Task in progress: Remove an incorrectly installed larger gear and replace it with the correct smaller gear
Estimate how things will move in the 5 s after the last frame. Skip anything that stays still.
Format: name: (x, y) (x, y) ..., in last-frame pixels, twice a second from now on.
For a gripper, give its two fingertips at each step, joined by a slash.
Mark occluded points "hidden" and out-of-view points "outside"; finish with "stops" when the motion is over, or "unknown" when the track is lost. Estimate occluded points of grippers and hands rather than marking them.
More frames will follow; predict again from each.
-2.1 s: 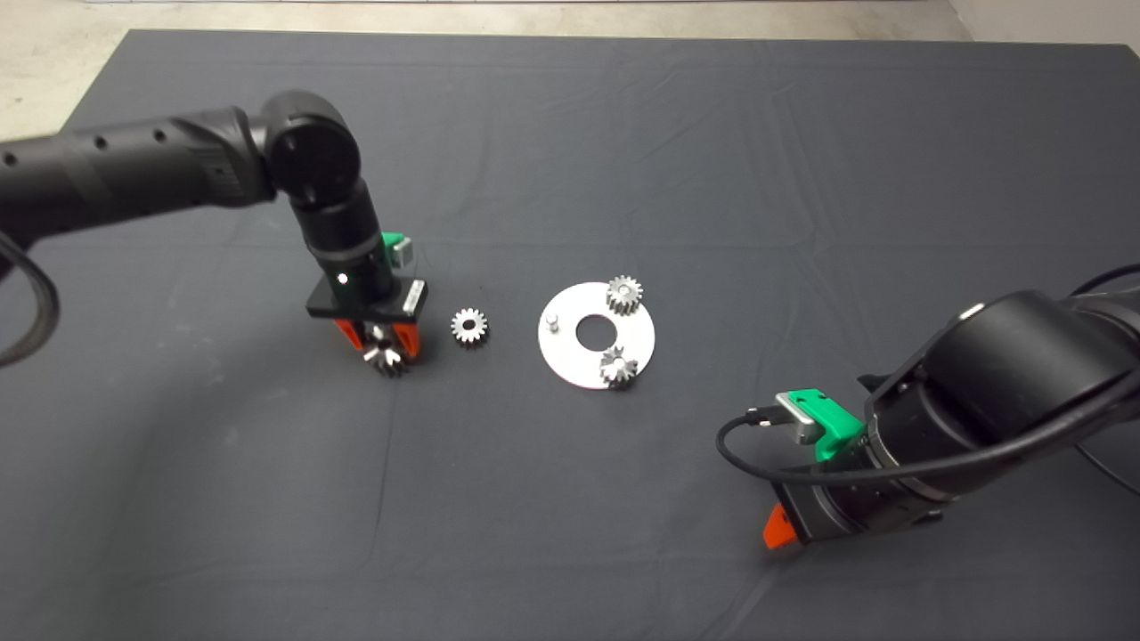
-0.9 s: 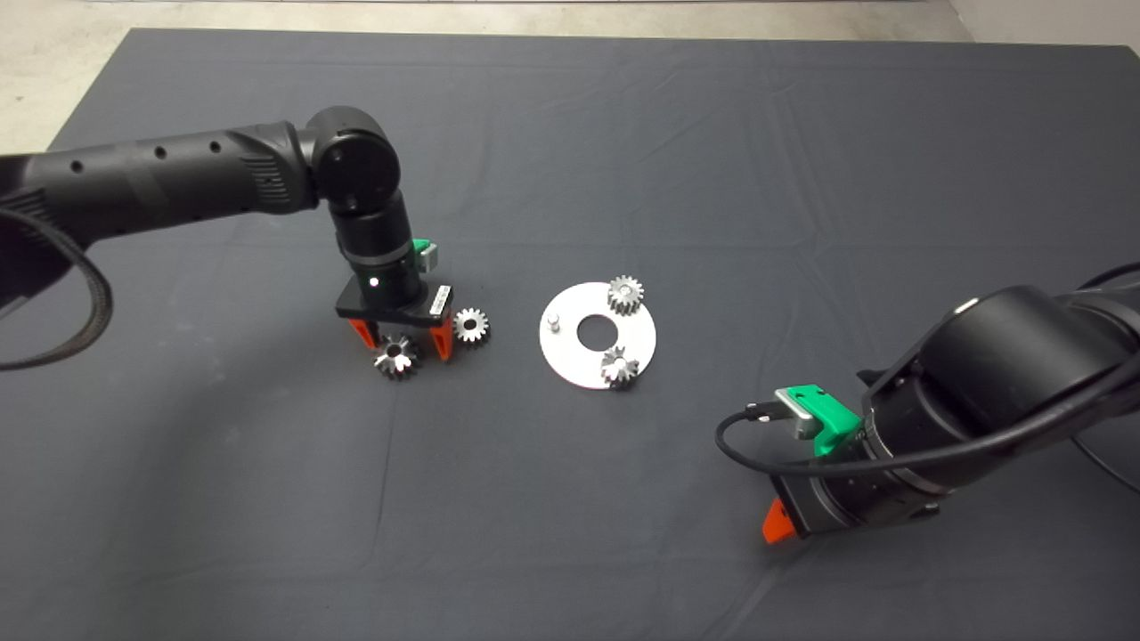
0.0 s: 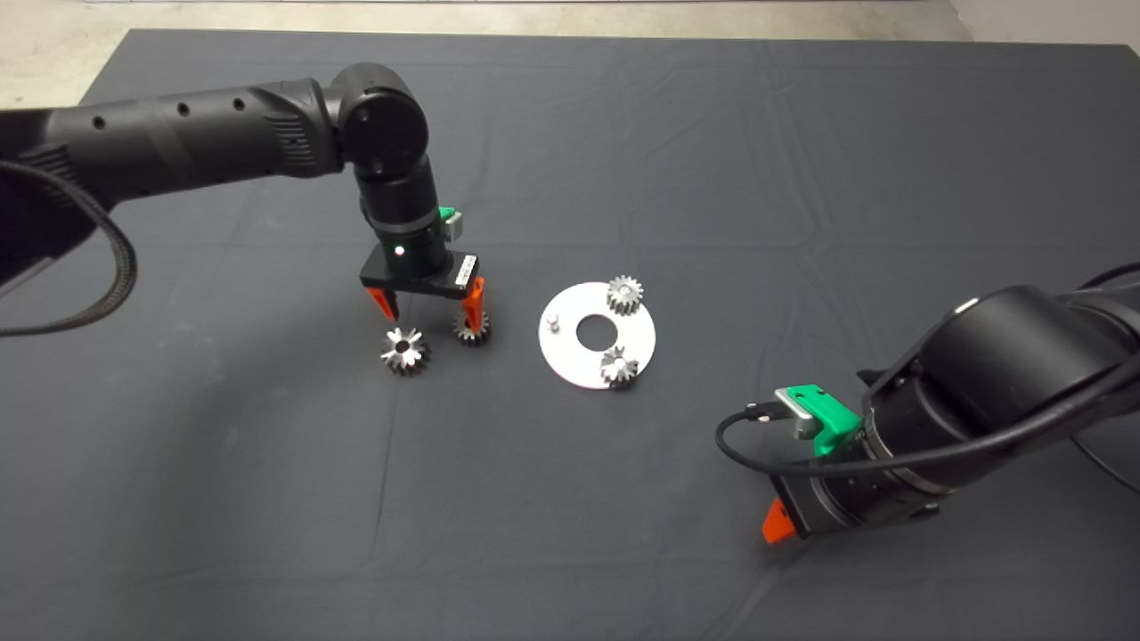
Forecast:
robot's left gripper: (404, 320)/(472, 325) (439, 309)/(507, 318) (453, 304)/(521, 314) (428, 301)/(496, 308) (431, 301)/(499, 309) (431, 302)/(499, 309) (435, 310)/(504, 317) (439, 317)/(508, 324) (441, 320)/(509, 327) (443, 318)/(511, 326) (444, 331)/(510, 339)

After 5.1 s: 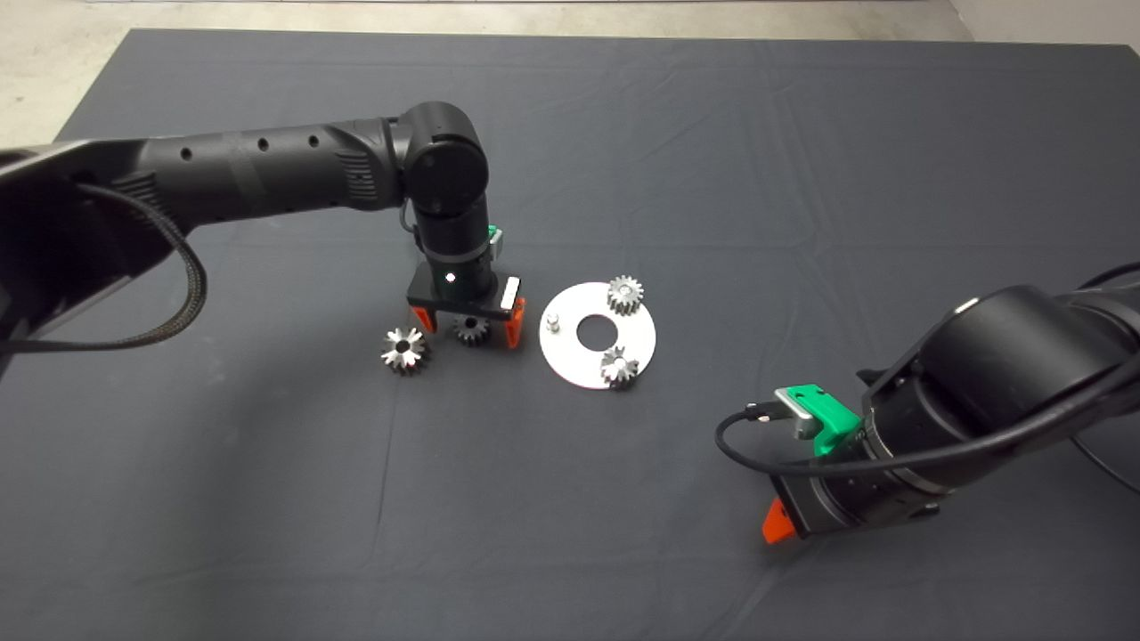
robot's left gripper: (443, 332)/(510, 339) (446, 321)/(513, 328) (461, 318)/(527, 326) (452, 307)/(519, 314) (448, 305)/(514, 312) (444, 306)/(510, 312) (433, 314)/(500, 320) stops

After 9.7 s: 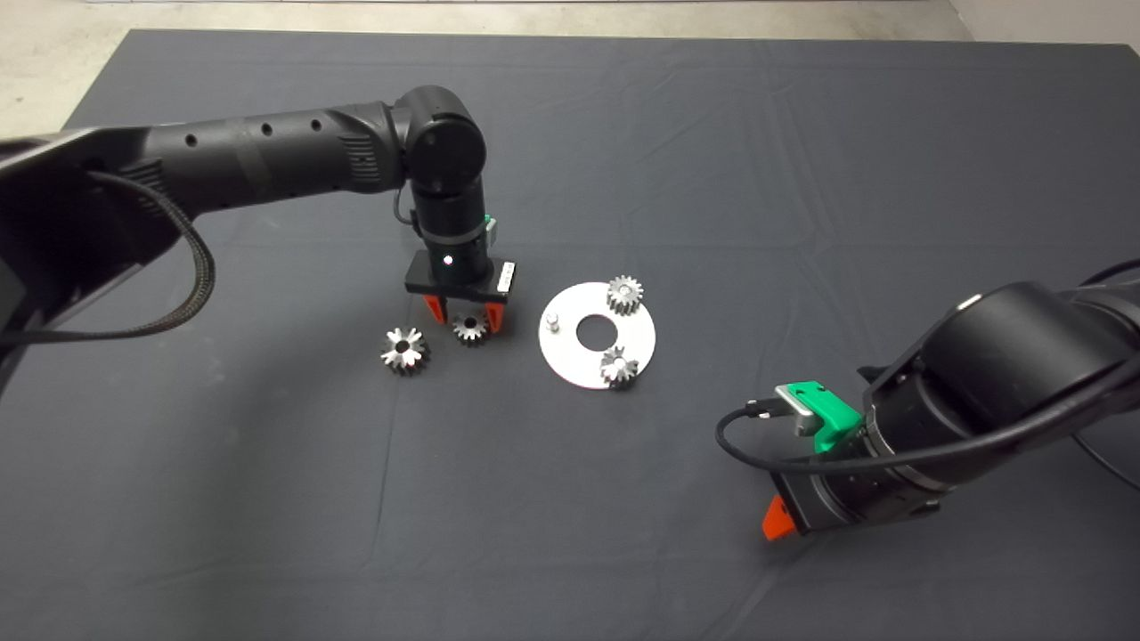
smaller silver gear: (470, 326) (470, 326) (470, 326) (470, 326) (469, 316) (468, 305) (468, 297) (469, 293) (474, 306) (478, 320) (481, 329)
robot's left gripper: (454, 323)/(494, 326) (457, 323)/(492, 326) (460, 324)/(489, 326) (462, 324)/(488, 326) (463, 324)/(487, 326) (468, 284)/(493, 286) (462, 294)/(488, 296) (468, 305)/(495, 308) (479, 322)/(508, 325) (491, 325)/(519, 327) (475, 326)/(504, 328)
robot's right gripper: (779, 535)/(832, 526) (779, 535)/(832, 526) (779, 535)/(832, 526) (778, 535)/(831, 526) (778, 535)/(831, 526) (778, 535)/(831, 526) (778, 535)/(831, 526) (774, 526)/(827, 518) (765, 521)/(817, 512) (764, 514)/(816, 505) (802, 467)/(856, 463)

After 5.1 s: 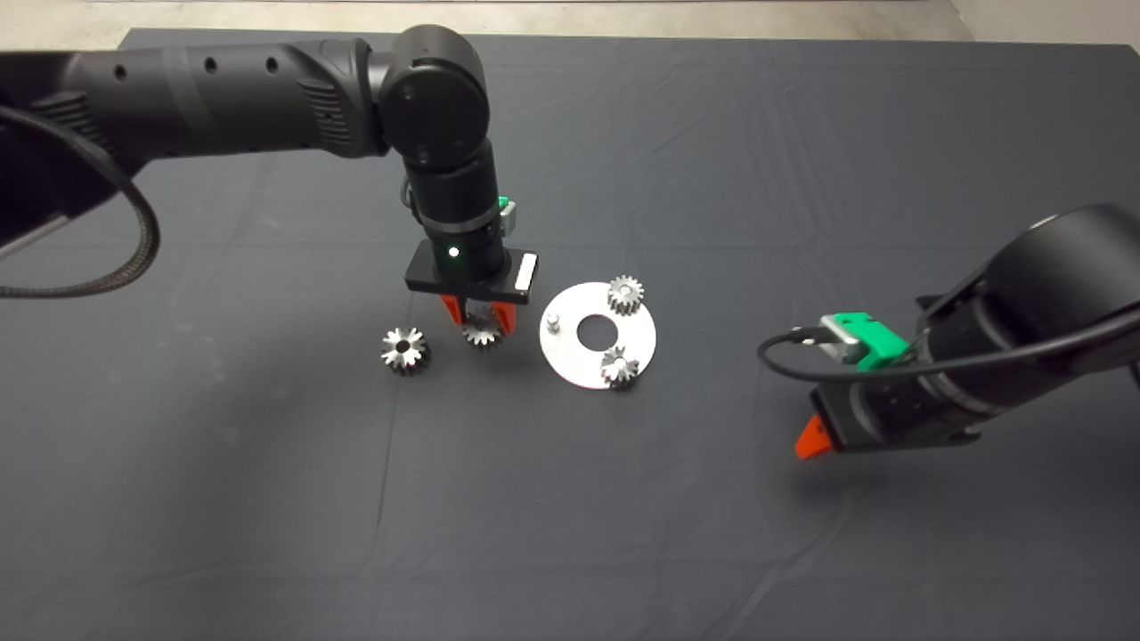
smaller silver gear: (481, 329) (510, 324) (545, 319) (546, 313) (546, 307) (547, 307) (550, 311) stops
robot's left gripper: (476, 325)/(504, 328) (502, 320)/(530, 322) (536, 313)/(564, 316) (538, 307)/(565, 310) (537, 299)/(564, 302) (540, 296)/(567, 299) (539, 312)/(566, 314) (543, 310)/(569, 313) stops
robot's right gripper: (812, 456)/(866, 452) (872, 426)/(928, 424) (895, 428)/(952, 427) (902, 427)/(961, 426) (904, 431)/(962, 430) (905, 433)/(963, 431) (905, 436)/(964, 434) (906, 440)/(964, 437) stops

